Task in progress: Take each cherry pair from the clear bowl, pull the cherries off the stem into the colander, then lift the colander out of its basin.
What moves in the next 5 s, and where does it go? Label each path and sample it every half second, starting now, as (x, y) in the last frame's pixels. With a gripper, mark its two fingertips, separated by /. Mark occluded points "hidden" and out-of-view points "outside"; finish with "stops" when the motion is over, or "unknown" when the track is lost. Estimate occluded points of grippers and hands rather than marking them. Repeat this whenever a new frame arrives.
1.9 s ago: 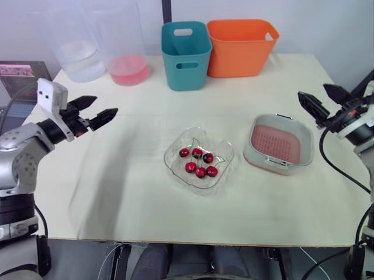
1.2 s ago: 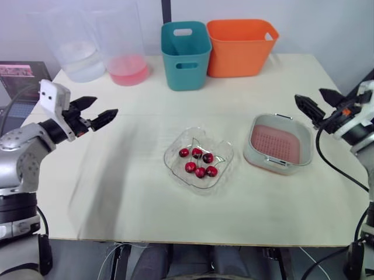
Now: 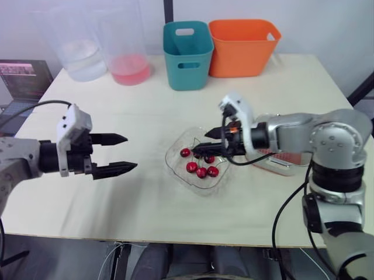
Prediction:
red cherry: (197, 153) (197, 153) (197, 153) (199, 155) (196, 144) (190, 119) (186, 103) (186, 104) (186, 106) (186, 108) (186, 109)
red cherry: (184, 153) (184, 153) (184, 153) (185, 153) (181, 150) (173, 128) (169, 113) stops
green forked cherry stem: (195, 143) (195, 143) hidden hidden (188, 135) (182, 109) (178, 91) (178, 91) (179, 92) (180, 93) (181, 95)
left gripper: (128, 139)/(138, 164) (135, 139)/(146, 165) (141, 141)/(153, 167) (143, 142)/(155, 168) (133, 124)/(146, 147) (155, 88)/(167, 105) (173, 76)/(182, 88) (179, 77)/(183, 85) (181, 79)/(184, 85) (183, 81)/(185, 85) (185, 83)/(187, 85)
right gripper: (191, 150)/(205, 135) (192, 154)/(202, 141) (188, 156)/(199, 146) (192, 158)/(201, 150) (191, 150)/(199, 141) (182, 125)/(186, 113) (176, 108)/(180, 94) (176, 109)/(181, 95) (175, 113)/(184, 98) (174, 116)/(187, 101) (174, 118)/(189, 104)

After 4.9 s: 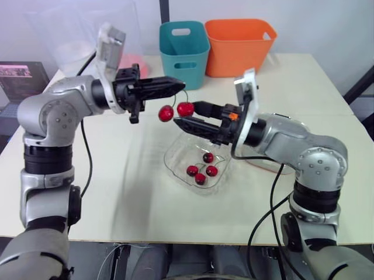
red cherry: (185, 109) (188, 111) (186, 108) (186, 108) (188, 111) (191, 119) (195, 127) (255, 122) (279, 129) hidden (277, 131)
red cherry: (166, 113) (169, 114) (168, 110) (168, 110) (170, 114) (169, 111) (168, 108) (170, 116) (171, 123) (176, 119) (184, 117)
green forked cherry stem: (181, 94) (183, 96) (182, 91) (182, 92) (184, 96) (183, 94) (181, 92) (183, 101) (183, 111) (189, 106) (198, 102)
left gripper: (184, 83)/(186, 85) (188, 84)/(189, 86) (186, 78)/(188, 80) (186, 79)/(188, 81) (188, 83)/(189, 86) (187, 80)/(189, 82) (186, 76)/(188, 78) (188, 87)/(190, 89) (189, 98)/(190, 100) (195, 91)/(196, 93) (203, 86)/(205, 89)
right gripper: (173, 120)/(189, 104) (176, 114)/(188, 105) (181, 134)/(186, 128) (176, 129)/(191, 116) (171, 118)/(188, 105) (176, 124)/(189, 113) (182, 129)/(191, 122) (242, 123)/(250, 117) (268, 120)/(283, 109) (217, 125)/(232, 111) (172, 127)/(185, 115)

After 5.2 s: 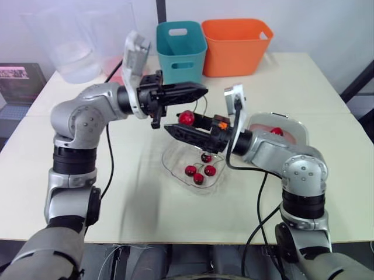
red cherry: (186, 118) (188, 119) (192, 142) (222, 137) (277, 130) (269, 141) hidden hidden hidden (276, 138) hidden
green forked cherry stem: (201, 103) (201, 104) (199, 102) (195, 105) (189, 114) (167, 110) (126, 146) (125, 156) (124, 156) (124, 156) hidden
left gripper: (206, 88)/(208, 90) (207, 88)/(209, 90) (205, 85)/(207, 87) (202, 89)/(204, 91) (195, 99)/(197, 102) (170, 96)/(172, 97) (122, 133)/(126, 135) (112, 135)/(124, 141) (129, 133)/(138, 149) (146, 131)/(153, 156) (155, 134)/(161, 163)
right gripper: (164, 127)/(177, 114) (170, 119)/(177, 114) (176, 144)/(182, 139) (207, 139)/(213, 134) (263, 127)/(273, 120) (237, 128)/(254, 112) (155, 164)/(164, 134) (167, 163)/(173, 133) (188, 155)/(193, 126) (210, 147)/(213, 119) (212, 155)/(213, 130)

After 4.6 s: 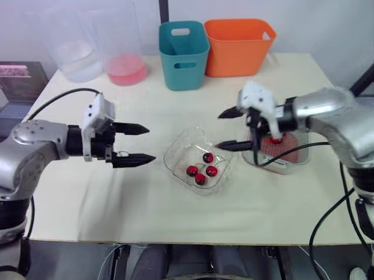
red cherry: (212, 171) (211, 171) (210, 170) hidden hidden hidden (189, 166) (189, 166) (190, 166) (191, 167) (197, 150)
dark red cherry: (208, 157) hidden hidden hidden hidden (179, 155) (179, 155) (179, 155) (180, 155) (181, 155) (190, 148)
red cherry pair with stem: (197, 174) (196, 174) (195, 174) (193, 175) (191, 176) (181, 172) stops
green forked cherry stem: (219, 160) hidden hidden hidden hidden hidden (190, 153) (190, 153) hidden hidden hidden
left gripper: (150, 131)/(156, 157) (156, 135)/(162, 164) (162, 140)/(167, 170) (165, 140)/(170, 171) (166, 138)/(172, 167) (167, 134)/(173, 164) (153, 141)/(159, 169) (149, 146)/(154, 175) (150, 146)/(155, 175) (151, 146)/(156, 175) (151, 141)/(156, 169)
right gripper: (214, 146)/(217, 117) (211, 157)/(212, 134) (208, 168)/(207, 150) (203, 175)/(199, 160) (196, 178)/(191, 165) (190, 172)/(184, 159) (192, 162)/(194, 143) (192, 163)/(195, 151) (190, 168)/(193, 156) (188, 172)/(191, 162) (195, 154)/(197, 145)

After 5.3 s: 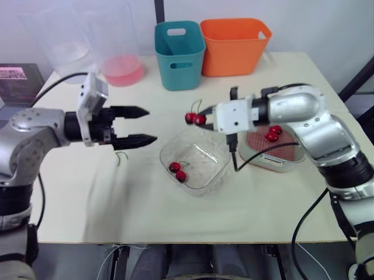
red cherry: (200, 120) (194, 111) (189, 106) (184, 104) (182, 103) (189, 107) (190, 109) (193, 116) (226, 116) (266, 128) hidden
dark red cherry: (191, 118) (179, 106) (171, 100) (167, 98) (165, 97) (171, 101) (173, 102) (174, 102) (171, 105) (171, 117) (173, 117)
green forked cherry stem: (196, 106) (187, 92) (180, 85) (175, 84) (172, 83) (178, 87) (181, 89) (183, 92) (180, 96) (180, 109) (183, 109)
left gripper: (150, 113)/(157, 138) (171, 81)/(178, 101) (182, 69)/(187, 82) (185, 69)/(188, 76) (190, 70)/(191, 73) (198, 74)/(199, 77) (200, 74)/(202, 77) (202, 75)/(203, 78) (196, 80)/(198, 83) (196, 96)/(197, 98) (199, 95)/(201, 98)
right gripper: (196, 124)/(198, 114) (190, 115)/(190, 106) (192, 115)/(193, 98) (199, 120)/(203, 91) (200, 123)/(208, 89) (184, 118)/(195, 104) (181, 115)/(192, 105) (181, 118)/(190, 111) (215, 119)/(223, 112) (256, 129)/(265, 122) (230, 128)/(240, 116)

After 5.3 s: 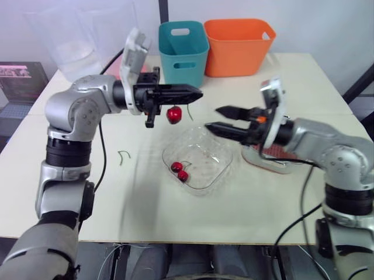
red cherry: hidden hidden hidden hidden (260, 138) hidden (258, 143) (255, 151) hidden hidden hidden
dark red cherry: (174, 115) (180, 113) (182, 113) (185, 123) (189, 134) (237, 129) (265, 129) (258, 128) (260, 128) (261, 128) hidden
green forked cherry stem: (184, 106) (191, 106) (192, 106) (192, 102) (193, 99) (185, 109) (178, 114) (156, 123) (117, 159) (92, 181) (89, 183)
left gripper: (202, 92)/(203, 94) (208, 90)/(210, 92) (209, 90)/(211, 92) (208, 85)/(210, 87) (207, 80)/(208, 83) (197, 92)/(198, 95) (187, 99)/(189, 101) (164, 104)/(167, 107) (124, 135)/(131, 138) (110, 149)/(117, 156) (131, 139)/(135, 153)
right gripper: (204, 125)/(215, 110) (169, 121)/(184, 107) (165, 119)/(181, 107) (170, 129)/(183, 120) (176, 139)/(184, 132) (225, 134)/(234, 127) (257, 134)/(269, 123) (238, 138)/(253, 120) (197, 157)/(207, 131) (179, 164)/(184, 136) (191, 157)/(196, 132)

